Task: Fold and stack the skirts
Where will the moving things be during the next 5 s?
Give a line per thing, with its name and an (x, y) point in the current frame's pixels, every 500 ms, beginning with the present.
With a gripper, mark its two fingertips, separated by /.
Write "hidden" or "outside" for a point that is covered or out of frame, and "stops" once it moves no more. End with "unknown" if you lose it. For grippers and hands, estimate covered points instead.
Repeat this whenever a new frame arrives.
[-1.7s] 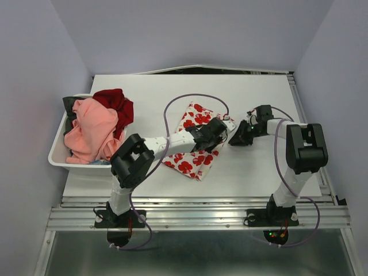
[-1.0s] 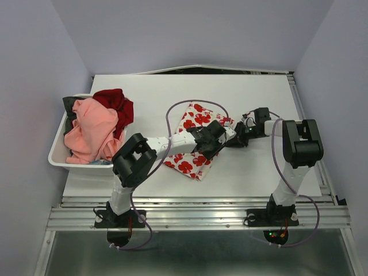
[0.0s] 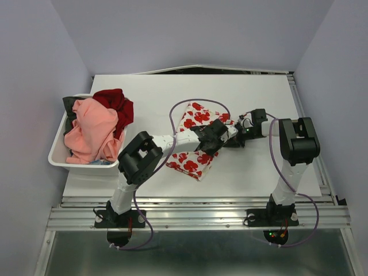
white skirt with red flowers: (198, 141) (197, 141) (197, 142) (198, 139) (202, 132) (201, 132) (201, 132) (202, 133) (201, 133) (201, 137) (201, 139)
robot's left gripper: (212, 152)/(212, 152) (211, 153)/(214, 157) (200, 122)/(210, 133) (173, 131)/(182, 140) (174, 151)/(177, 164) (174, 148)/(172, 163) (185, 149)/(179, 163) (192, 149)/(186, 162) (194, 158)/(193, 161) (192, 165)/(191, 167) (192, 166)/(191, 167)
robot's right gripper: (221, 145)/(221, 145) (221, 143)/(222, 145) (221, 139)/(227, 145) (217, 143)/(217, 143) (220, 129)/(228, 129) (219, 128)/(228, 128) (203, 143)/(208, 143) (204, 144)/(207, 145) (204, 145)/(207, 145) (200, 134)/(205, 134) (192, 125)/(196, 126)

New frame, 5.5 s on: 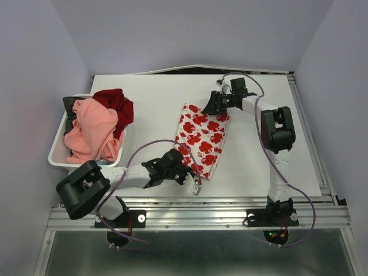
white skirt with red flowers: (202, 141) (203, 141) (204, 141) (204, 139) (201, 141) (199, 141) (199, 140) (199, 139) (198, 138) (195, 136) (194, 135)
robot's left gripper: (190, 168)/(189, 169) (191, 167)/(190, 169) (197, 159)/(197, 161) (202, 149)/(202, 150) (200, 133)/(201, 135) (201, 128)/(201, 129) (204, 124)/(204, 125) (203, 130)/(203, 131) (205, 128)/(205, 130) (205, 114)/(204, 127) (191, 107)/(194, 120)
robot's right gripper: (201, 112)/(206, 113) (215, 114)/(220, 112) (218, 119)/(220, 117) (215, 123)/(217, 121) (212, 127)/(213, 125) (211, 129)/(212, 126) (211, 129)/(212, 127) (211, 129)/(213, 126) (230, 120)/(234, 119) (220, 121)/(224, 122) (212, 126)/(215, 125)

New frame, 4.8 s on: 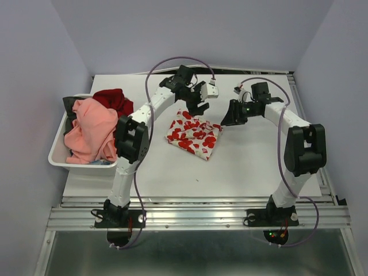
white skirt with red flowers: (194, 135) (194, 135) (194, 135) (195, 135) (194, 134) (194, 129) (194, 129) (197, 133) (198, 133) (207, 128) (220, 119)
robot's left gripper: (201, 100)/(203, 115) (185, 122)/(188, 135) (190, 122)/(193, 134) (192, 124)/(193, 138) (190, 127)/(191, 135) (188, 108)/(190, 112) (185, 108)/(189, 114) (178, 117)/(184, 124) (163, 94)/(180, 105) (154, 105)/(172, 114) (149, 104)/(168, 113)
robot's right gripper: (219, 123)/(223, 124) (207, 131)/(209, 130) (209, 136)/(211, 136) (209, 136)/(211, 135) (209, 136)/(211, 136) (209, 135)/(210, 135) (209, 135)/(211, 134) (217, 118)/(222, 116) (203, 127)/(217, 123) (198, 134)/(209, 132) (223, 121)/(234, 119)

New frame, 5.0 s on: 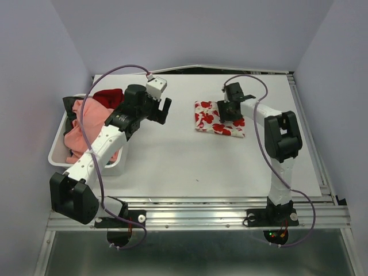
white skirt with red flowers: (220, 119) (240, 113) (246, 110) (249, 104) (260, 92) (263, 91) stops
salmon pink skirt: (93, 132) (93, 132) (93, 132) (93, 132) (93, 132) (93, 132) (93, 132) (93, 132) (93, 130) (95, 126) (101, 90)
robot's left gripper: (149, 104)/(168, 113) (150, 104)/(167, 114) (150, 105)/(168, 114) (150, 106)/(167, 116) (146, 107)/(164, 116) (136, 78)/(157, 86) (94, 95)/(117, 98) (79, 123)/(101, 128) (80, 126)/(97, 134) (74, 116)/(74, 116) (61, 45)/(62, 45)
robot's right gripper: (223, 121)/(234, 119) (249, 113)/(261, 109) (241, 111)/(254, 110) (246, 105)/(259, 104) (259, 95)/(273, 94) (264, 90)/(281, 87) (264, 81)/(283, 76) (247, 128)/(263, 124) (247, 128)/(263, 125) (248, 125)/(264, 123) (248, 122)/(265, 119)

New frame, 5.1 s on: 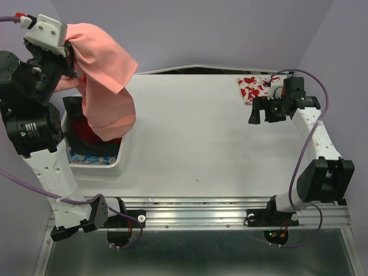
salmon pink skirt: (102, 81) (193, 123) (212, 162) (211, 163) (211, 163) (211, 163) (211, 162) (213, 154) (214, 164) (214, 166) (214, 168)
robot's left gripper: (74, 37)/(75, 37) (188, 91)/(189, 92) (206, 174)/(206, 179) (180, 106)/(191, 124) (143, 102)/(160, 111) (137, 102)/(154, 109) (136, 102)/(153, 109) (157, 104)/(172, 113) (181, 98)/(193, 107) (208, 105)/(214, 118) (219, 124)/(221, 139)
robot's right gripper: (248, 121)/(265, 119) (248, 120)/(265, 118) (249, 127)/(265, 124) (231, 136)/(243, 132) (181, 146)/(194, 137) (169, 154)/(179, 144) (182, 146)/(182, 146) (233, 117)/(233, 117) (223, 171)/(223, 171) (217, 196)/(217, 196) (217, 201)/(217, 201)

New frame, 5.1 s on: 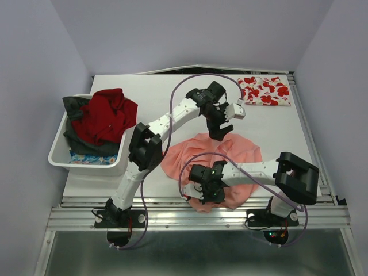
salmon pink skirt: (214, 168) (214, 168) (214, 168) (214, 168) (215, 168) (215, 168) (215, 168) (206, 154) (197, 137) (202, 124) (210, 113)
robot's left gripper: (220, 125)/(221, 140) (225, 126)/(225, 142) (227, 124)/(228, 142) (225, 128)/(226, 144) (230, 129)/(230, 146) (227, 126)/(228, 143) (222, 128)/(223, 137) (202, 110)/(202, 110) (181, 86)/(181, 86) (168, 83)/(168, 83) (160, 87)/(160, 87)
robot's right gripper: (217, 202)/(217, 202) (216, 203)/(216, 203) (216, 203)/(216, 203) (216, 204)/(216, 204) (216, 204)/(216, 204) (216, 204)/(216, 204) (216, 204)/(216, 204) (214, 183)/(214, 182) (218, 150)/(218, 150) (238, 107)/(238, 107) (254, 92)/(254, 92)

